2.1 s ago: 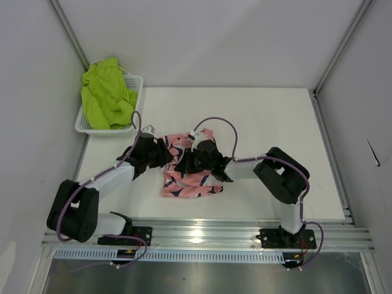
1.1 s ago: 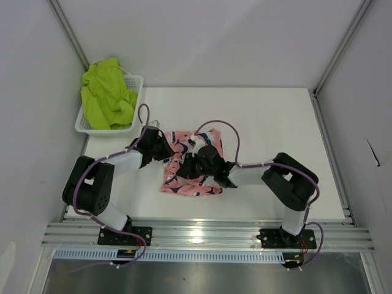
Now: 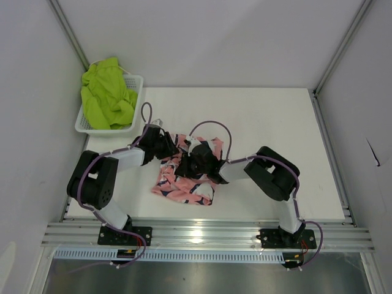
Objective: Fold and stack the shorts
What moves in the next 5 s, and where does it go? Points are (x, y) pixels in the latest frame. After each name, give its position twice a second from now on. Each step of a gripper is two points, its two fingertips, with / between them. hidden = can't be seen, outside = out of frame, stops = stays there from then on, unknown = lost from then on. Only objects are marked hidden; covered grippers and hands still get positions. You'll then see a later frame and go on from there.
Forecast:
pink patterned shorts: (189, 169) (189, 167) (208, 167) (212, 168) (213, 168) (213, 168) (212, 173) stops
robot's left gripper: (172, 154)/(179, 151) (176, 148)/(182, 146) (205, 142)/(211, 142) (188, 128)/(203, 128) (173, 172)/(190, 171) (178, 177)/(194, 175) (182, 171)/(196, 169) (176, 166)/(192, 167) (176, 158)/(192, 159) (184, 167)/(196, 169) (189, 171)/(191, 171)
robot's right gripper: (175, 172)/(176, 172) (182, 153)/(193, 151) (224, 136)/(239, 140) (228, 148)/(245, 149) (230, 156)/(243, 156) (231, 156)/(241, 157) (225, 174)/(233, 174) (229, 170)/(243, 170) (228, 163)/(238, 163) (230, 161)/(235, 161) (232, 162)/(232, 162)

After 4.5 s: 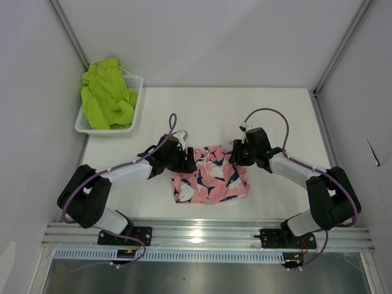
pink patterned shorts: (210, 175) (210, 174) (211, 173) (213, 172) (213, 172) (214, 172) (233, 175) (267, 181) (279, 183) stops
robot's left gripper: (184, 167)/(196, 169) (188, 171)/(191, 171) (188, 169)/(188, 169) (180, 166)/(192, 167) (174, 164)/(190, 164) (173, 171)/(190, 172) (192, 174)/(196, 175) (244, 181)/(247, 182) (246, 184)/(263, 189) (214, 167)/(233, 169) (191, 166)/(209, 167)
robot's right gripper: (229, 161)/(236, 161) (232, 162)/(232, 162) (235, 162)/(235, 162) (237, 161)/(238, 161) (231, 154)/(246, 155) (234, 163)/(247, 163) (246, 164)/(246, 164) (288, 168)/(288, 168) (302, 158)/(319, 169) (262, 150)/(281, 157) (233, 168)/(253, 165)

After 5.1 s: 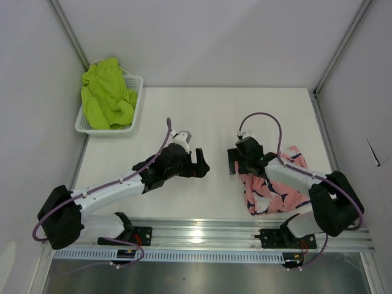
pink patterned shorts: (278, 183) (282, 183) (290, 186) stops
lime green shorts: (107, 96) (107, 96) (107, 96) (107, 96) (107, 96) (107, 96) (107, 96) (108, 96) (109, 96) (116, 96) (131, 140)
white plastic basket: (110, 105) (110, 105) (110, 105) (110, 105) (110, 105) (110, 105) (110, 105) (110, 105) (111, 106) (115, 114) (117, 118)
robot's left gripper: (190, 166)/(208, 167) (186, 168)/(205, 170) (186, 168)/(204, 170) (160, 155)/(178, 151) (132, 132)/(148, 122) (110, 126)/(122, 110) (108, 116)/(117, 99) (120, 120)/(127, 108) (121, 99)/(121, 99) (99, 25)/(99, 25) (76, 25)/(76, 25)
robot's right gripper: (233, 168)/(253, 165) (241, 168)/(261, 167) (252, 168)/(272, 168) (237, 143)/(258, 142) (223, 155)/(242, 152) (217, 152)/(236, 149) stops

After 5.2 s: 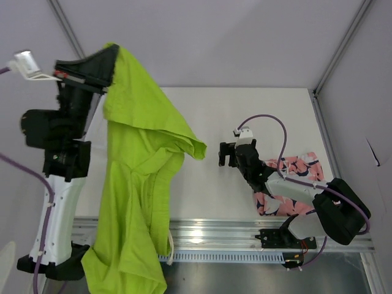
lime green shorts: (140, 171) (166, 165) (171, 162) (170, 160) (169, 159) (169, 158) (169, 158) (169, 158) (170, 158) (178, 157) (191, 155)
white plastic basket: (117, 118) (117, 118) (117, 118) (113, 117) (107, 113) (106, 110) stops
robot's left gripper: (118, 43)/(118, 43) (185, 93)/(187, 91) (173, 110)/(190, 101) (157, 140)/(173, 130) (148, 129)/(163, 119) (145, 108)/(159, 97) (162, 107)/(178, 99) (149, 139)/(167, 133) (147, 167)/(165, 163) (163, 172)/(182, 171) (175, 178)/(194, 180)
robot's right gripper: (220, 153)/(239, 150) (228, 149)/(248, 149) (228, 149)/(248, 149) (227, 150)/(247, 150) (226, 151)/(246, 150) (226, 151)/(246, 151) (209, 162)/(227, 155) (189, 183)/(199, 170) (189, 178)/(189, 178) (221, 153)/(221, 153) (237, 149)/(237, 149)

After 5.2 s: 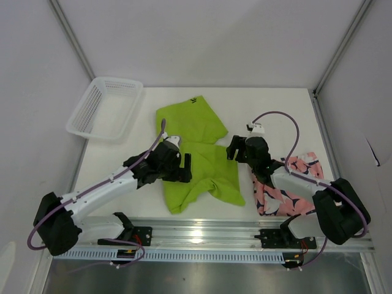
lime green shorts: (197, 154) (197, 152) (196, 143) (196, 135) (195, 129) (195, 129) (195, 129) (195, 129) (194, 127) (190, 121) (187, 126)
robot's left gripper: (171, 174)/(191, 176) (157, 162)/(178, 161) (140, 159)/(163, 158) (142, 163)/(164, 162) (169, 171)/(189, 173) (188, 172)/(208, 174) (175, 163)/(194, 161) (163, 161)/(182, 159) (165, 167)/(183, 166) (161, 166)/(179, 165) (162, 162)/(181, 163)
robot's right gripper: (227, 149)/(242, 150) (207, 175)/(223, 165) (200, 198)/(212, 182) (200, 150)/(200, 150) (218, 135)/(218, 135) (224, 144)/(234, 144) (225, 169)/(237, 165) (210, 184)/(224, 172) (212, 170)/(220, 163) (193, 144)/(193, 144) (180, 140)/(180, 140)

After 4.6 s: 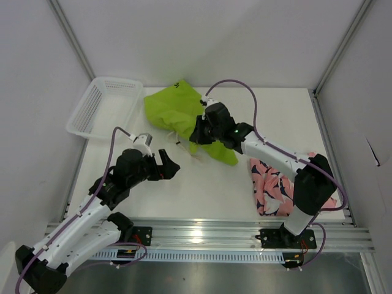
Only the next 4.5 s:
lime green shorts: (189, 120) (187, 127) (187, 129) (187, 129) (186, 130) (186, 134) (183, 140) (182, 139) (183, 130) (185, 125)
robot's left gripper: (161, 167)/(179, 166) (160, 160)/(180, 161) (163, 152)/(183, 156) (176, 151)/(182, 153) (177, 152)/(177, 152) (168, 144)/(168, 144) (160, 141)/(160, 141) (156, 140)/(156, 140) (143, 129)/(143, 129) (134, 116)/(134, 116)
robot's right gripper: (191, 140)/(191, 140) (180, 140)/(180, 140) (181, 141)/(181, 141) (180, 143)/(180, 143) (177, 136)/(188, 143) (210, 142)/(222, 146) (208, 179)/(220, 175) (204, 179)/(206, 178) (238, 139)/(238, 139) (255, 100)/(255, 100)

